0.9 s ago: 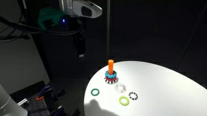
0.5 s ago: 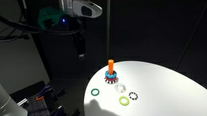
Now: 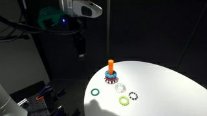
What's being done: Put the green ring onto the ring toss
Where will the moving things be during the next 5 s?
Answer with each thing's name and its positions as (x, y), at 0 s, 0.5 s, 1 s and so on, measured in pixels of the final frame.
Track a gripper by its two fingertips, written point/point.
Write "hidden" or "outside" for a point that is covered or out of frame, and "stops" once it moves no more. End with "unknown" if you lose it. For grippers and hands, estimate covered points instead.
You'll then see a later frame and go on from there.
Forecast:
gripper: (81, 60)/(76, 50) (82, 62)/(77, 52) (91, 69)/(85, 60) (96, 79)/(90, 70) (95, 83)/(89, 75) (95, 84)/(89, 75) (97, 89)/(90, 81) (98, 93)/(91, 86) (99, 96)/(93, 88) stops

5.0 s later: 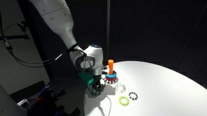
dark green ring: (95, 92) (96, 87) (97, 82) (99, 75) (103, 66) (107, 60) (109, 59) (111, 61) (111, 63) (111, 68) (110, 72)
gripper: (100, 94)/(94, 88) (100, 92)/(95, 88) (102, 87)/(98, 82) (104, 77)/(100, 73) (108, 68)/(103, 64) (112, 61)/(107, 57) (114, 60)/(110, 56) (115, 63)/(111, 59) (114, 64)/(111, 60) (115, 62)/(110, 57) (111, 60)/(105, 55)

